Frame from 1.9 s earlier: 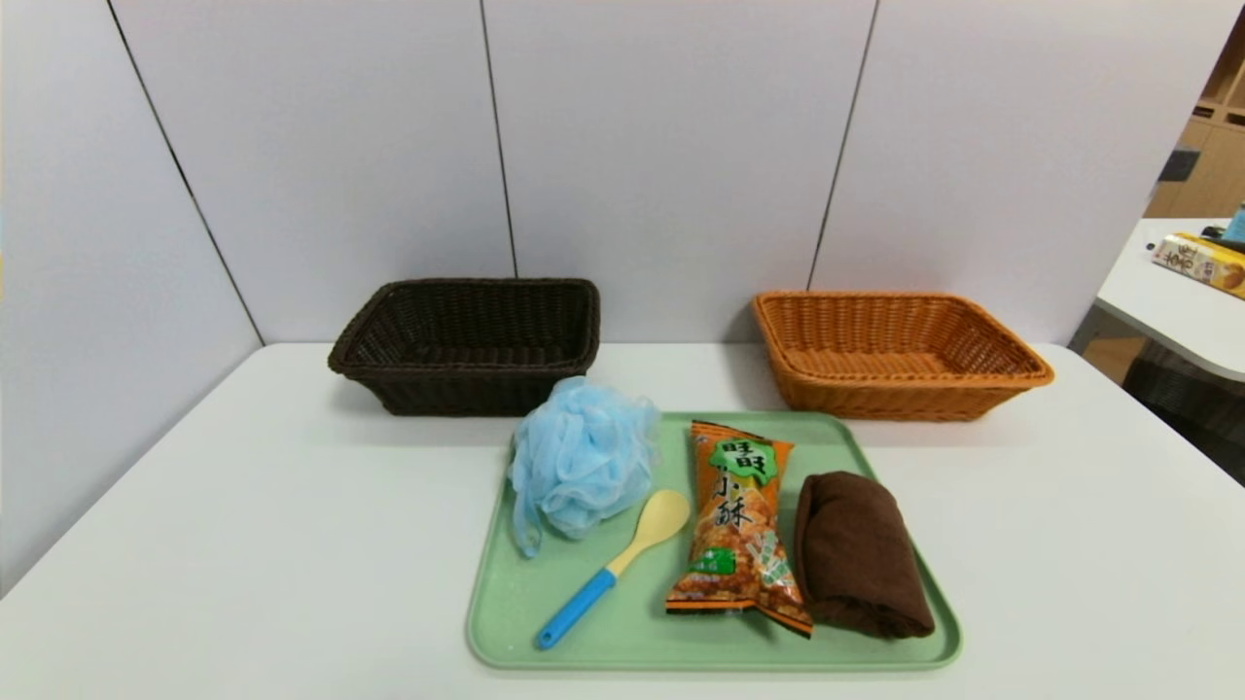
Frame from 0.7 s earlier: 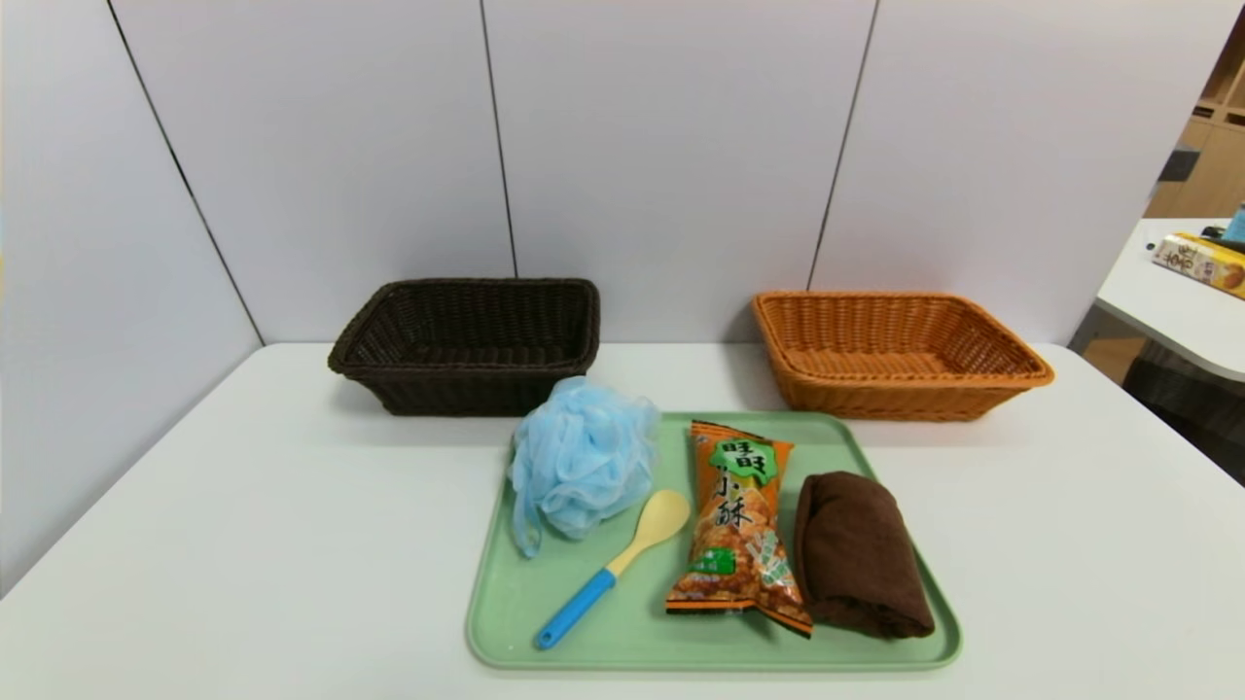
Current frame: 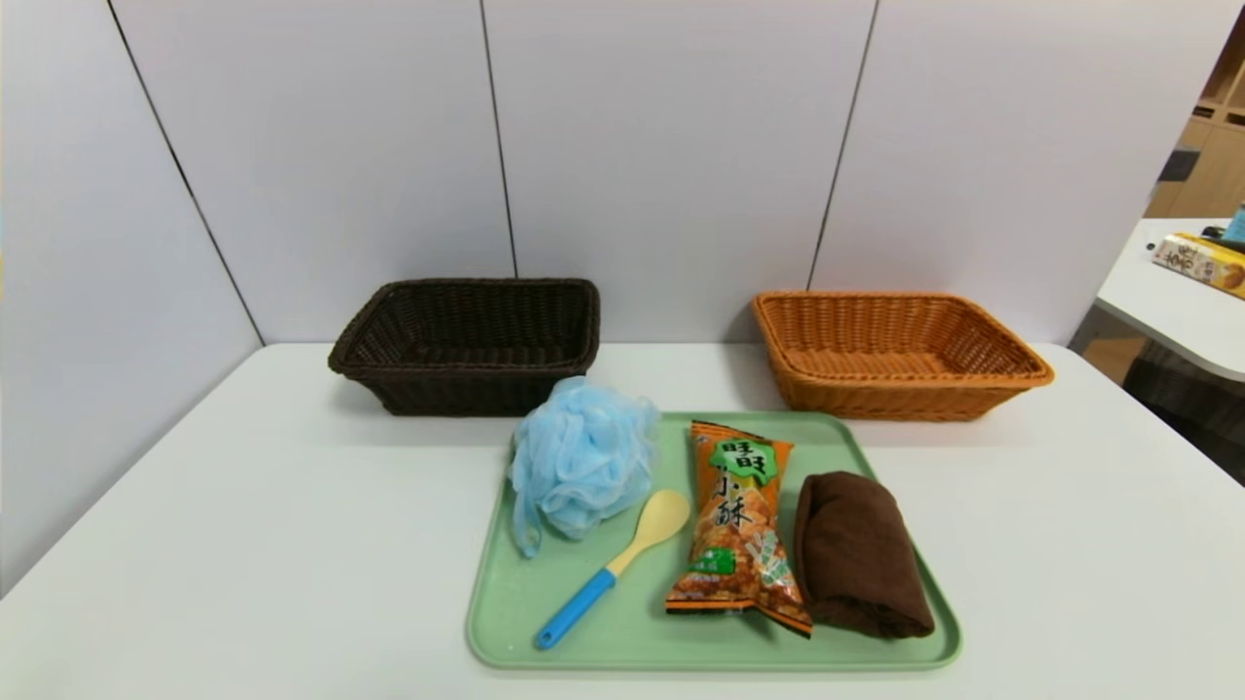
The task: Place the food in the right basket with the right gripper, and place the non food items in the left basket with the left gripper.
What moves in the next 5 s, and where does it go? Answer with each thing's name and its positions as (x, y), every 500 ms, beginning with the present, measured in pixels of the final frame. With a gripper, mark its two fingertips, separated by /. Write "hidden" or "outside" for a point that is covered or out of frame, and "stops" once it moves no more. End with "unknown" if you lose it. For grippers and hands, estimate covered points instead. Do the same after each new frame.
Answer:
robot's left gripper: outside outside outside/(64, 479) (99, 481)/(223, 500) (251, 505)/(374, 521) (361, 535)/(477, 561) (375, 549)/(491, 580) (370, 550)/(486, 579) (361, 551)/(478, 582) stops
robot's right gripper: outside outside outside (1181, 459)/outside (1039, 482)/(1140, 448) (969, 506)/(1072, 483) (898, 516)/(1017, 514) (881, 530)/(1022, 556) (883, 553)/(1028, 583) (833, 528)/(964, 553) (818, 528)/(942, 550)

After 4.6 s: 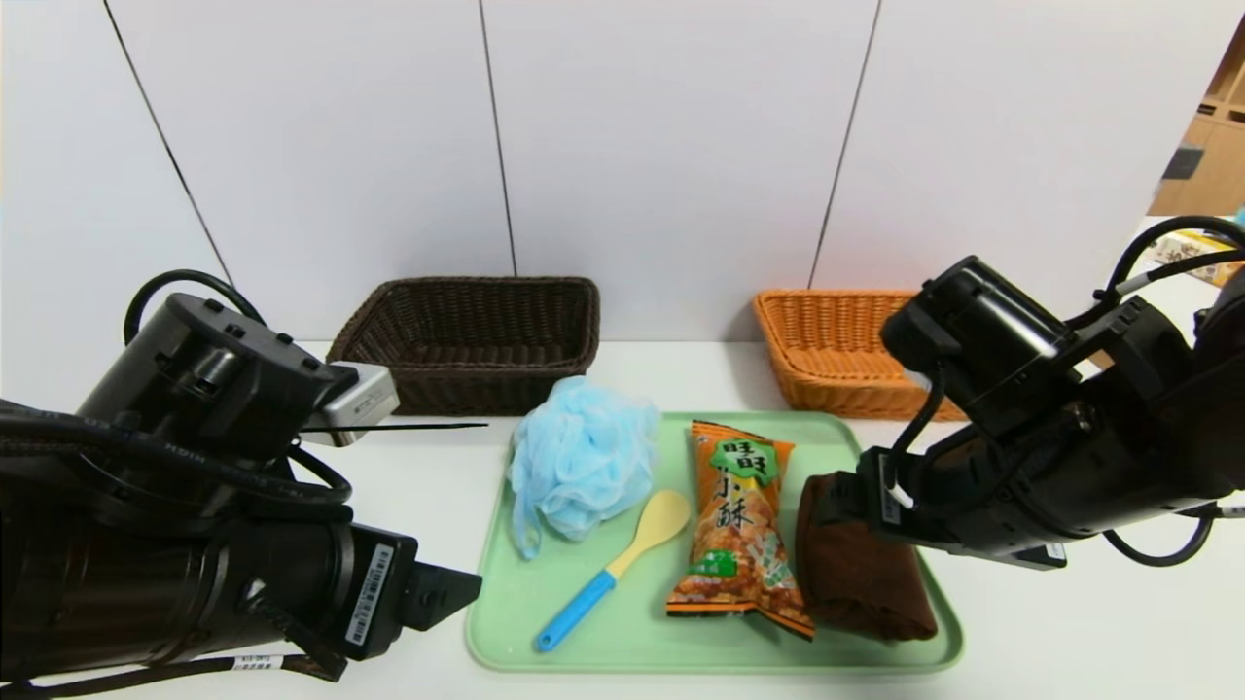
brown rolled towel: (860, 554) (860, 554) (860, 554) (860, 554) (866, 557) (876, 549) (896, 435) (921, 271) (883, 156) (678, 174) (585, 189)
robot's left gripper: (354, 553)/(472, 584) (351, 551)/(469, 582) (342, 556)/(461, 588) (341, 555)/(460, 586) (339, 555)/(458, 586) (337, 555)/(456, 586) (337, 557)/(456, 589) (340, 555)/(458, 587) (328, 559)/(448, 591) (321, 546)/(442, 577) (306, 557)/(427, 589)
robot's right gripper: (827, 526)/(955, 550) (819, 530)/(943, 551) (822, 538)/(944, 561) (814, 543)/(931, 564) (842, 547)/(913, 559) (866, 545)/(895, 550) (910, 497)/(941, 500) (979, 276)/(1012, 275) (856, 158)/(888, 153) (663, 181)/(691, 176) (578, 180)/(603, 175)

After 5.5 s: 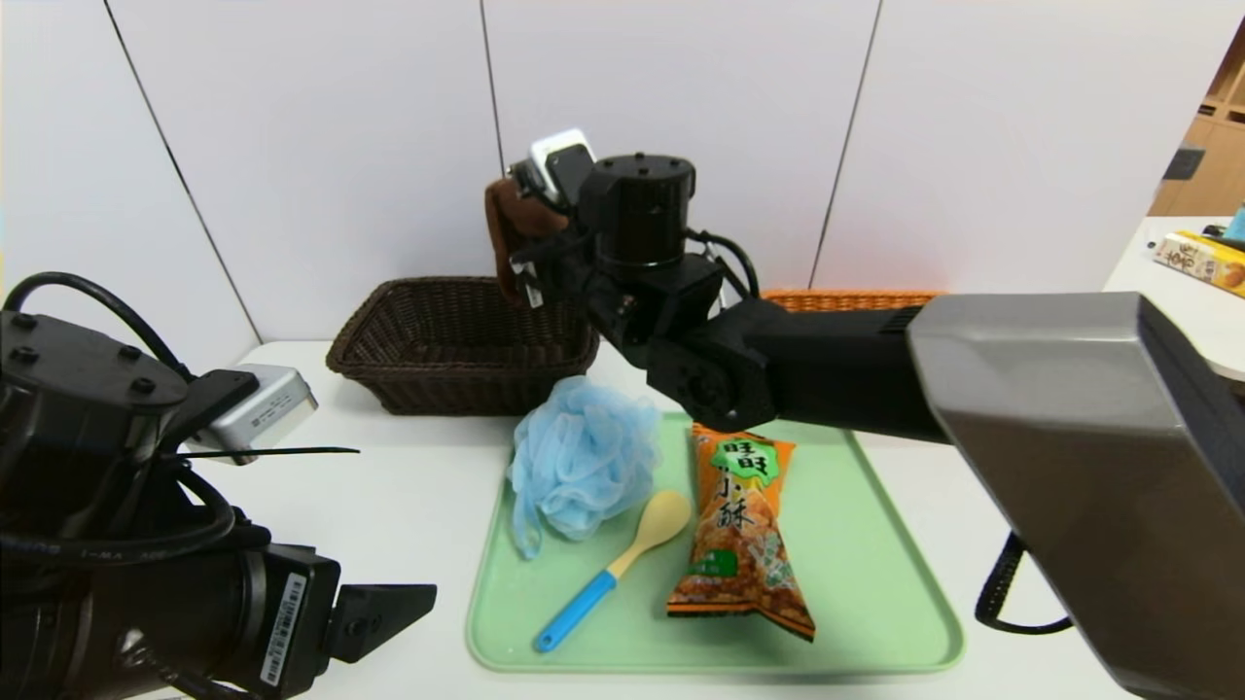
brown rolled towel: (533, 239) (525, 299) (519, 317) (523, 344) stops
robot's left gripper: (305, 561)/(426, 593) (304, 568)/(424, 601) (291, 580)/(411, 615) (281, 586)/(401, 623) (271, 596)/(391, 634) (263, 601)/(383, 638) (249, 614)/(369, 654) (246, 616)/(366, 656) (243, 617)/(363, 657) stops
robot's right gripper: (539, 233)/(560, 225) (532, 286)/(551, 277) (502, 297)/(560, 267) (496, 289)/(569, 250) (512, 253)/(600, 212) (615, 250)/(739, 234) (766, 426)/(918, 440) (728, 469)/(865, 496) (716, 476)/(838, 501) (696, 493)/(809, 515) (690, 504)/(798, 523)

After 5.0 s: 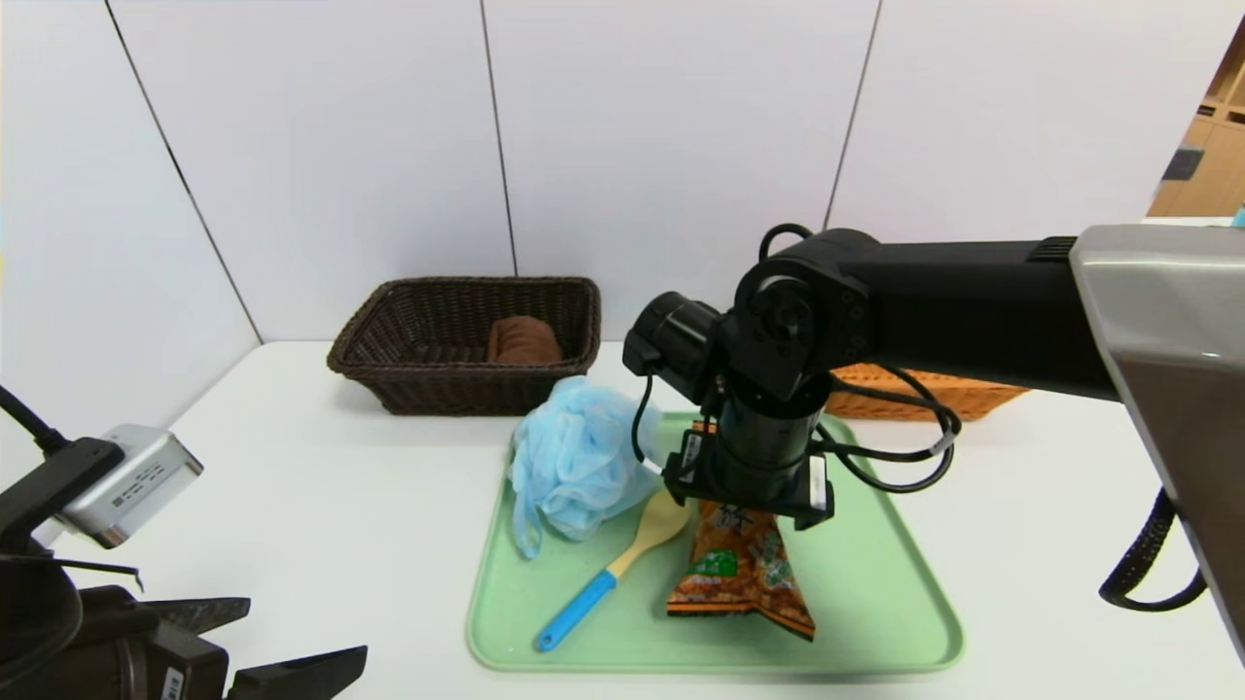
orange snack bag: (739, 527) (743, 529) (745, 525) (759, 482) (783, 361) (820, 247) (891, 242) (958, 221) (1004, 208) (991, 213) (953, 228)
robot's right gripper: (690, 504)/(798, 523) (719, 509)/(771, 518) (733, 511)/(753, 515) (741, 471)/(762, 474) (759, 345)/(780, 347) (815, 236)/(834, 240) (898, 240)/(916, 244) (957, 225)/(977, 227) (1010, 210)/(1028, 203) (1014, 232)/(1024, 218) (970, 241)/(975, 226)

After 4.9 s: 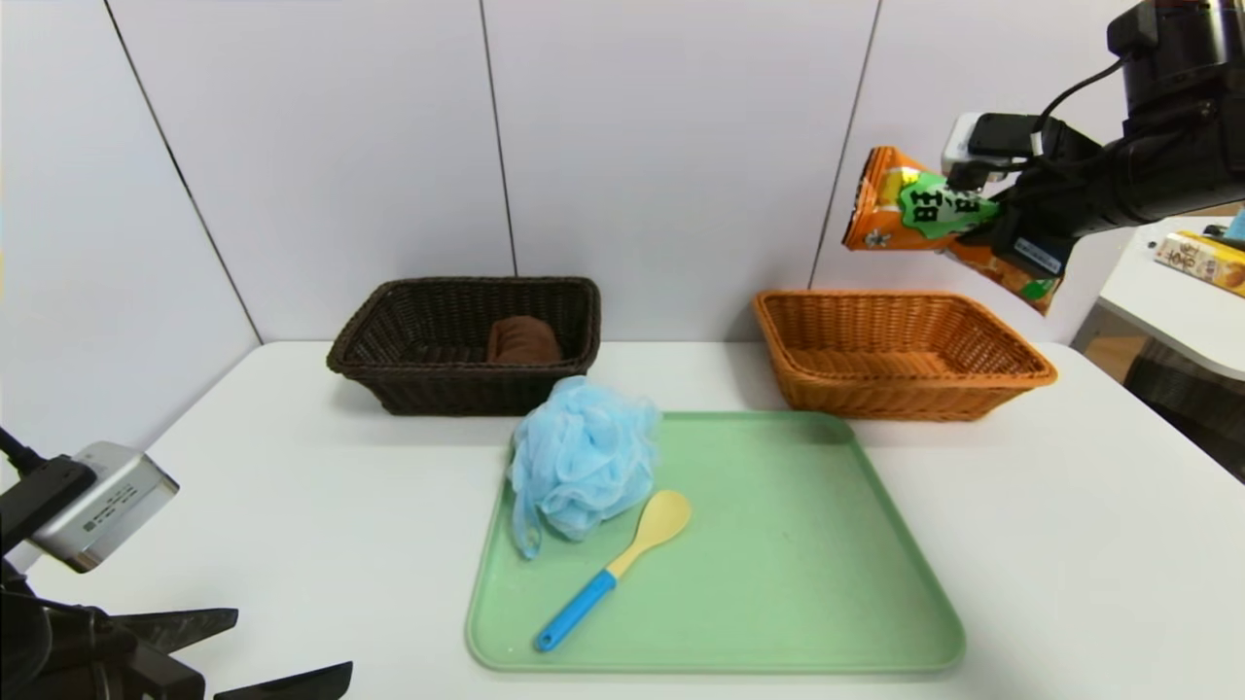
orange snack bag: (957, 224) (928, 258) (910, 284) (909, 298) (909, 313) (892, 340) (879, 356) stops
robot's right gripper: (975, 237)/(982, 222) (935, 266)/(940, 253) (936, 301)/(938, 288) (934, 317)/(934, 304) (931, 323)/(931, 310) (923, 334)/(923, 306) (929, 342)/(929, 280) (954, 287)/(971, 194) (941, 188)/(1018, 94) (949, 174)/(1066, 156) (970, 321)/(1092, 307)

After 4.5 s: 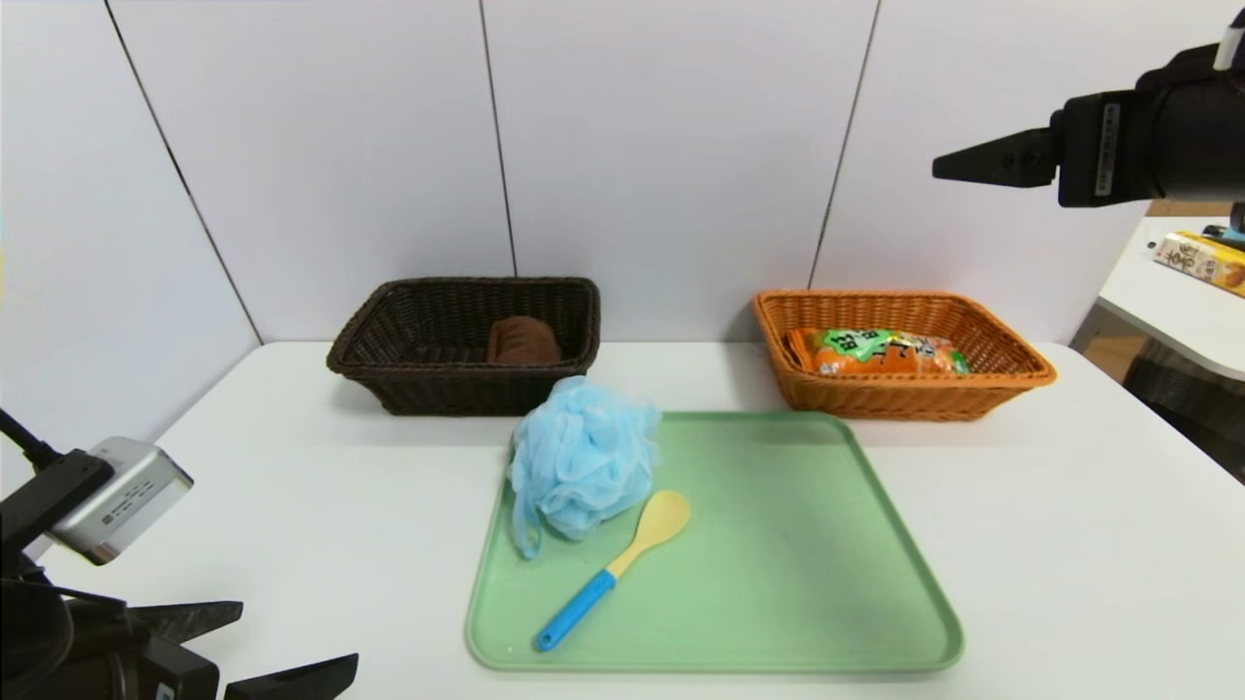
blue bath pouf: (584, 459) (584, 459) (584, 459) (584, 459) (584, 459) (585, 457) (589, 452) (594, 447) (597, 442) (596, 412) (589, 353)
robot's left gripper: (226, 621)/(344, 666) (226, 621)/(343, 665) (251, 602)/(364, 650) (394, 503)/(498, 547) (509, 460)/(606, 492) (549, 459)/(641, 487) (554, 461)/(643, 487) (545, 456)/(634, 480) (561, 453)/(604, 463) (575, 462)/(578, 462) (591, 430)/(594, 432)
robot's right gripper: (948, 170)/(1065, 147) (966, 311)/(1088, 297) (1027, 414)/(1152, 397) (1042, 450)/(1167, 430) (1037, 455)/(1162, 434) (1036, 458)/(1159, 436) (1027, 469)/(1149, 442) (1022, 473)/(1143, 446) (1019, 481)/(1138, 451) (1018, 483)/(1137, 453) (1016, 491)/(1135, 460)

